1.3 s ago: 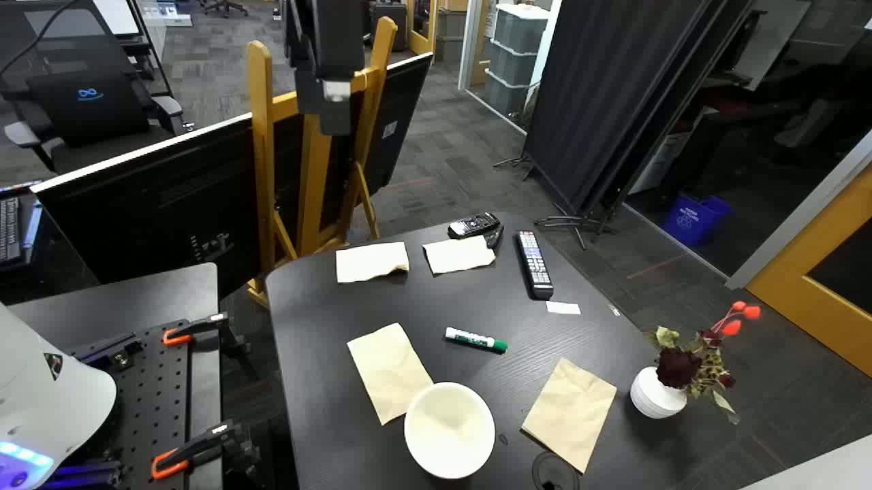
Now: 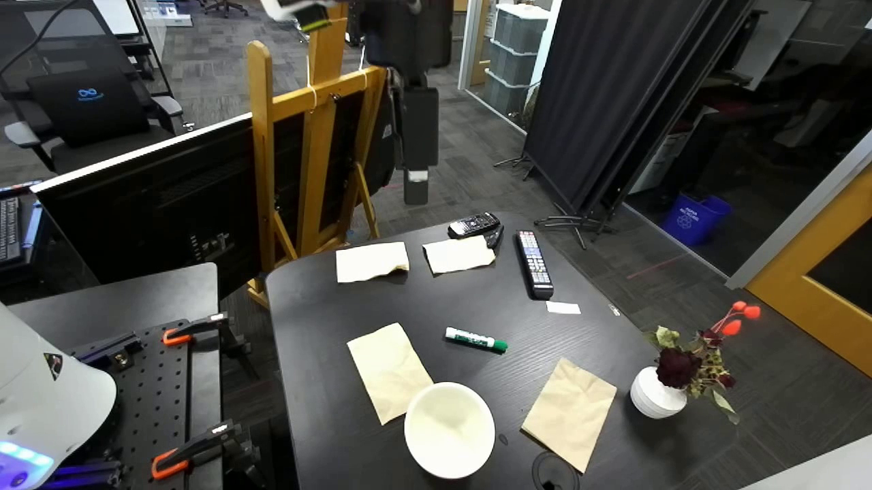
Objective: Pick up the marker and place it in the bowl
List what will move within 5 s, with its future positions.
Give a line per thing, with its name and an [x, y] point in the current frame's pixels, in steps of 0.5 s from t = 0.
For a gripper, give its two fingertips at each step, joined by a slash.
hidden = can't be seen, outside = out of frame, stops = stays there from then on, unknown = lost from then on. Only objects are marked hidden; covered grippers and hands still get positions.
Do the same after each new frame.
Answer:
gripper: [420, 200]/[407, 169] [469, 260]/[458, 223] [477, 292]/[470, 252] [459, 313]/[456, 273] [461, 315]/[458, 274] [464, 328]/[462, 288] [478, 335]/[476, 296] [486, 343]/[484, 304] [485, 350]/[485, 312] [480, 356]/[480, 324] [478, 348]/[479, 338]

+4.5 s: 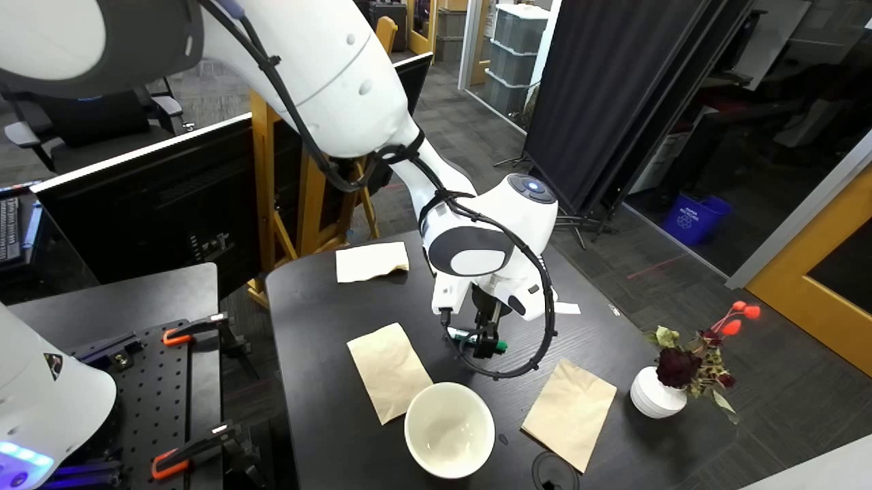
green and white marker: [476, 340] [478, 337] [480, 334] [482, 329] [487, 330] [501, 365] [489, 390] [470, 402] [466, 417] [463, 438] [458, 443]
gripper: [480, 356]/[480, 323] [478, 349]/[479, 337] [481, 346]/[481, 338] [483, 332]/[484, 323] [488, 332]/[491, 323] [500, 369]/[505, 359] [489, 394]/[496, 385] [465, 402]/[472, 395] [460, 418]/[468, 411] [453, 425]/[482, 402] [449, 420]/[489, 386]

